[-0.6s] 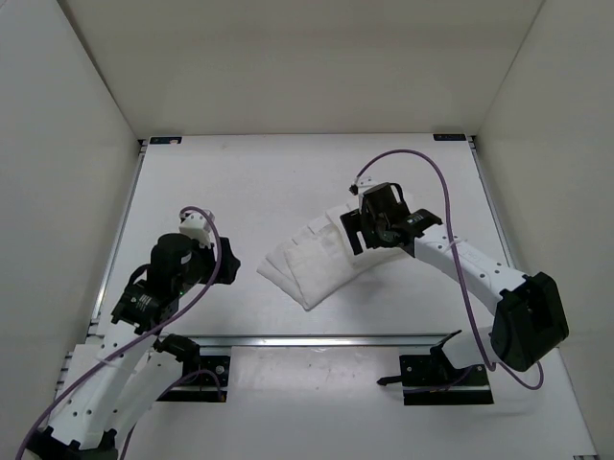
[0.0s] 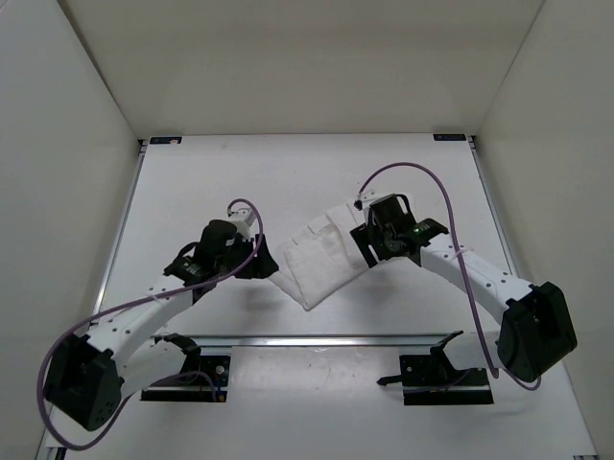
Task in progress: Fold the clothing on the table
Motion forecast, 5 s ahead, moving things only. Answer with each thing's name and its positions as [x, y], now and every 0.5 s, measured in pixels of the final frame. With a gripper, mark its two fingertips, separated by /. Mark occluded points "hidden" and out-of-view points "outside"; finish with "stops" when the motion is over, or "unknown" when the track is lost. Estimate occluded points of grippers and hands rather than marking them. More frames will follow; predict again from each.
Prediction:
white pleated skirt: [334, 249] [332, 247] [330, 244] [322, 245] [311, 241] [301, 201] [291, 161] [301, 200] [311, 217] stops
robot's left gripper: [260, 265]/[279, 267] [282, 260]/[295, 258] [294, 250]/[294, 250] [273, 237]/[273, 237] [267, 245]/[267, 245] [266, 246]/[266, 246] [252, 135]/[252, 135] [248, 207]/[256, 206] [242, 264]/[261, 260] [242, 277]/[260, 272] [256, 268]/[258, 268]
robot's right gripper: [369, 255]/[388, 243] [368, 255]/[387, 244] [364, 264]/[382, 251] [349, 270]/[362, 255] [332, 261]/[342, 245] [325, 251]/[327, 246] [337, 139]/[337, 139] [359, 204]/[364, 200] [357, 259]/[368, 252] [355, 269]/[362, 268] [362, 280]/[371, 281]

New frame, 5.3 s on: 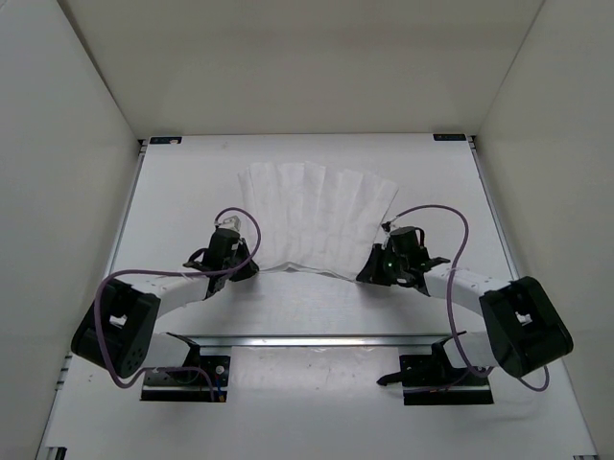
white pleated skirt: [314, 218] [308, 228] [310, 249] [315, 252] [315, 249] [315, 249] [314, 244] [304, 232] [299, 231] stops
robot's left gripper: [258, 268]/[258, 268] [247, 264]/[247, 264] [241, 276]/[241, 276] [248, 215]/[257, 210] [242, 241]/[259, 235] [237, 278]/[256, 271] [246, 269]/[246, 269] [266, 260]/[266, 260] [265, 256]/[265, 256] [246, 261]/[266, 250] [239, 264]/[264, 258]
robot's right gripper: [358, 278]/[359, 279] [363, 267]/[364, 267] [377, 299]/[378, 299] [373, 219]/[381, 224] [383, 254]/[394, 260] [378, 269]/[389, 280] [392, 261]/[392, 261] [333, 193]/[333, 193] [272, 251]/[272, 251] [276, 234]/[284, 230] [366, 238]/[377, 237]

